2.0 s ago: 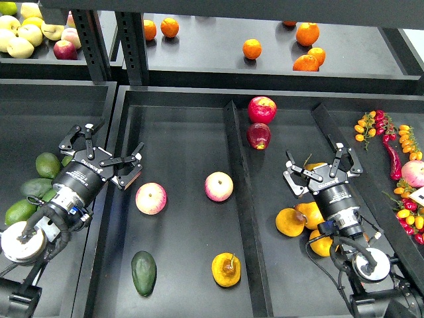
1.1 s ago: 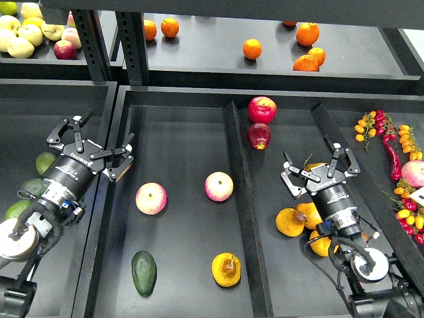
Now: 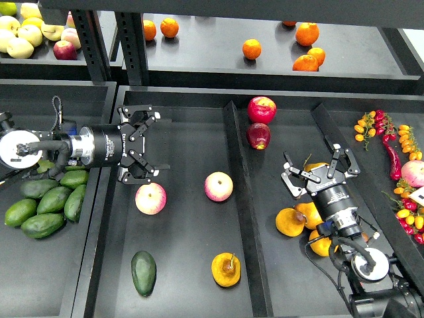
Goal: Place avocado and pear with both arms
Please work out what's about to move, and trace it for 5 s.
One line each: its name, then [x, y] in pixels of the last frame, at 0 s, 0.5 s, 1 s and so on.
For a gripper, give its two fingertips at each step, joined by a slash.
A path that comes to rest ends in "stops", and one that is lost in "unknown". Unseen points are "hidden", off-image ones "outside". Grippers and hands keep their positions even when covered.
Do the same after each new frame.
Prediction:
robot's left gripper: [168, 125]/[166, 166] [173, 213]/[148, 242] [159, 246]/[128, 268] [154, 243]/[123, 262] [150, 255]/[118, 273] [153, 257]/[122, 275] [158, 261]/[127, 279] [161, 262]/[130, 279] [161, 263]/[130, 281] [155, 267]/[133, 280] [148, 265]/[136, 272]
robot's right gripper: [324, 144]/[288, 157] [329, 144]/[293, 156] [330, 148]/[294, 160] [334, 147]/[297, 159] [337, 149]/[300, 159] [337, 148]/[300, 159] [338, 147]/[301, 158] stops

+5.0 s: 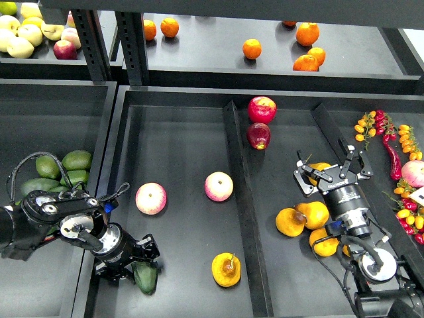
dark green avocado: [144, 273] [138, 252] [67, 196] [38, 206] [35, 215] [43, 213] [52, 211] stops
robot's left gripper: [148, 264]/[137, 271] [153, 222]/[142, 229] [78, 185]/[68, 195] [39, 198]/[27, 210] [37, 205]/[22, 221] [46, 203]/[21, 232] [50, 204]/[26, 233] [62, 175]/[45, 207] [77, 88]/[90, 125] [66, 74]/[97, 104] [84, 90]/[121, 114]
robot's right gripper: [339, 145]/[302, 155] [339, 145]/[302, 155] [339, 145]/[301, 155] [339, 145]/[301, 156] [339, 145]/[302, 156] [338, 148]/[301, 159] [335, 148]/[299, 159] [333, 145]/[296, 157] [333, 140]/[296, 152] [329, 138]/[292, 151] [325, 135]/[288, 148]

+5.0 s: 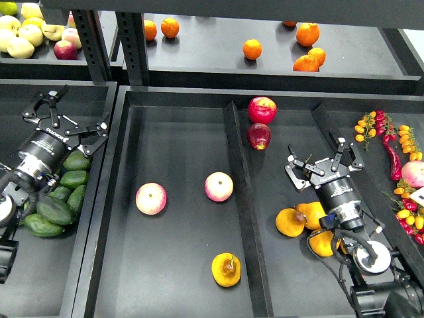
yellow pear: [226, 270] [226, 270] [226, 270] [226, 270] [226, 270] [226, 270] [226, 270] [226, 270] [225, 269] [229, 266] [230, 255]
robot's left gripper: [82, 91]/[119, 115] [73, 92]/[114, 116] [72, 102]/[112, 125] [75, 107]/[115, 130] [79, 111]/[119, 134] [80, 111]/[119, 135] stops
robot's right gripper: [326, 136]/[290, 149] [300, 128]/[267, 149] [275, 144]/[264, 182] [269, 185]/[285, 219] [246, 218]/[270, 245] [229, 229]/[253, 253] [225, 242]/[248, 267] [220, 248]/[242, 271] [223, 257]/[235, 268] [236, 259]/[241, 264] [232, 240]/[236, 244]

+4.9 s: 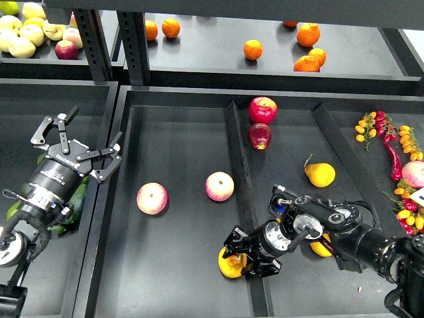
yellow pear: [233, 262] [217, 222] [268, 208] [282, 232] [293, 252] [290, 252] [287, 252] stops
robot's left gripper: [83, 111]/[122, 135] [83, 111]/[122, 135] [83, 111]/[122, 135] [84, 111]/[122, 135] [84, 111]/[123, 135] [84, 111]/[122, 135] [83, 112]/[122, 136] [80, 118]/[118, 141] [79, 121]/[118, 144] stops
robot's right gripper: [236, 244]/[239, 248] [221, 215]/[224, 219] [274, 195]/[276, 200] [301, 226]/[303, 231] [302, 240]/[306, 247] [298, 233]/[308, 252] [300, 212]/[316, 243] [307, 143]/[301, 178] [278, 131]/[260, 163] [240, 136]/[217, 165] [290, 106]/[257, 124]

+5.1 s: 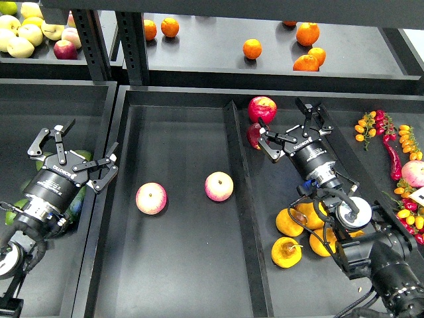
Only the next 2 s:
robot's left gripper: [79, 122]/[118, 145] [80, 124]/[118, 147] [81, 127]/[119, 150] [90, 135]/[127, 159] unknown
robot's right gripper: [294, 106]/[261, 122] [293, 124]/[259, 141] [290, 126]/[254, 144] [296, 136]/[260, 153] unknown

